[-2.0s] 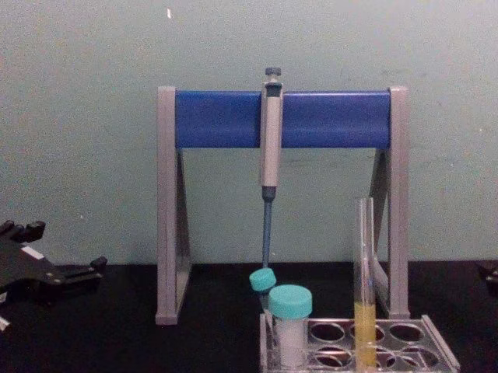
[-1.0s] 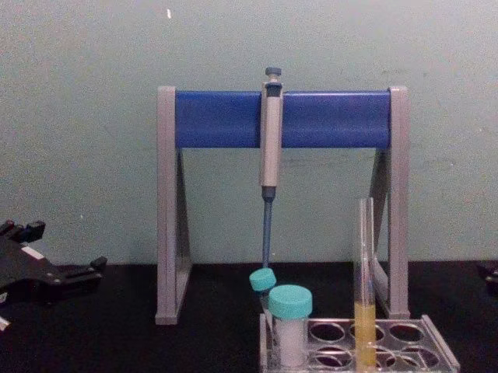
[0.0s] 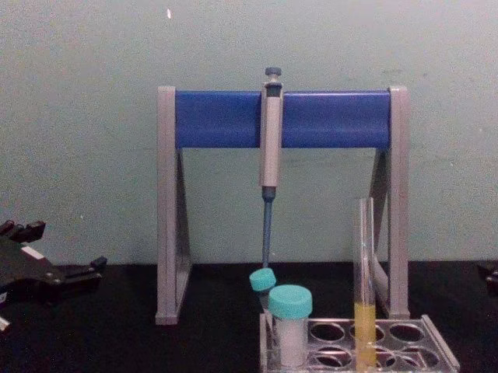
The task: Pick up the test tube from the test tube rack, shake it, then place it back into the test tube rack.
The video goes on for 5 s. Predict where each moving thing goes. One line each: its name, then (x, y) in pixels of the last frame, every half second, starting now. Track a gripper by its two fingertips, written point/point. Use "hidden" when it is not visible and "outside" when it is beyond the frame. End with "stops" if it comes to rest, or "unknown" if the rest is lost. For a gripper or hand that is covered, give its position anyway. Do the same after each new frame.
robot's right gripper: (484, 267)/outside (484, 267)/outside (483, 267)/outside (447, 266)/outside (409, 277)/(462, 253) (384, 276)/(431, 256) (348, 271)/(391, 252) (334, 261)/(375, 248) (334, 261)/(376, 248) (342, 259)/(367, 250) (352, 256)/(362, 253)

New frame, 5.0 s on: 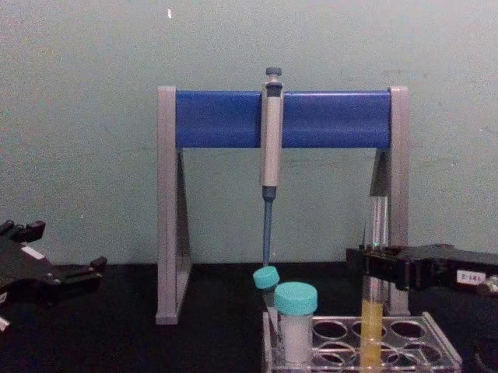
glass test tube with yellow liquid: (373, 287) (373, 286) (364, 279) (367, 244) (368, 200) (369, 195) (407, 209) (389, 213) (375, 206) (375, 194) (401, 202)
robot's right gripper: (352, 256)/(362, 253) (350, 255)/(360, 251) (339, 248)/(350, 242) (343, 209)/(354, 203) (342, 165)/(353, 159) (340, 162)/(351, 156) (387, 171)/(399, 165) (371, 182)/(382, 177) (340, 164)/(351, 160) (352, 157)/(363, 153) (383, 160)/(395, 155)

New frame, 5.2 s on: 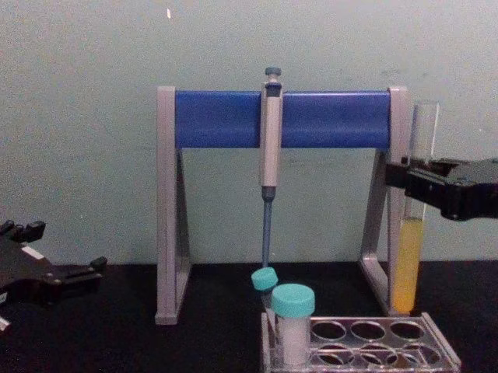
glass test tube with yellow liquid: (414, 207) (372, 207) (351, 184) (364, 183) (398, 197) (400, 198) (380, 191) (366, 185) (373, 186) (372, 188) (376, 182)
robot's right gripper: (391, 170)/(403, 165) (338, 170)/(350, 165) (331, 151)/(342, 147) (345, 147)/(356, 143) (389, 157)/(401, 153) (351, 175)/(363, 170) (321, 157)/(332, 153) (353, 152)/(365, 148) (355, 152)/(367, 149) (354, 154)/(366, 150) (355, 142)/(366, 139)

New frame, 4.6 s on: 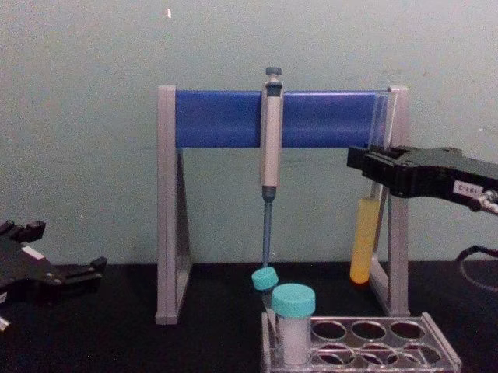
glass test tube with yellow liquid: (372, 188) (377, 180) (380, 201) (384, 222) (380, 238) (375, 253) (374, 269) (371, 283) (370, 288) (370, 290) (364, 289)
robot's right gripper: (353, 154)/(365, 150) (356, 145)/(368, 141) (368, 177)/(380, 172) (363, 189)/(374, 184) (355, 197)/(366, 192) (353, 220)/(364, 214) (351, 236)/(362, 231) (349, 251)/(360, 246) (348, 261)/(359, 255) (349, 261)/(360, 255) (338, 265)/(366, 251)

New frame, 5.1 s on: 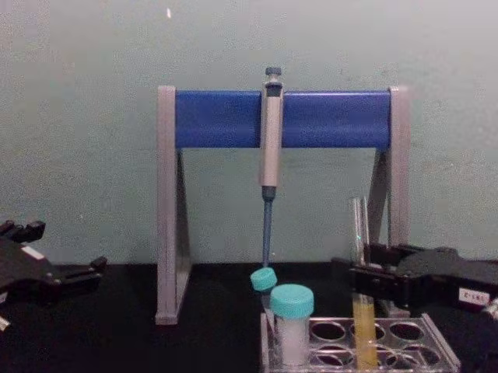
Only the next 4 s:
robot's right gripper: (337, 266)/(367, 250) (330, 270)/(375, 247) (363, 266)/(409, 242) (449, 267)/outside (468, 297)/outside (453, 325)/outside stops

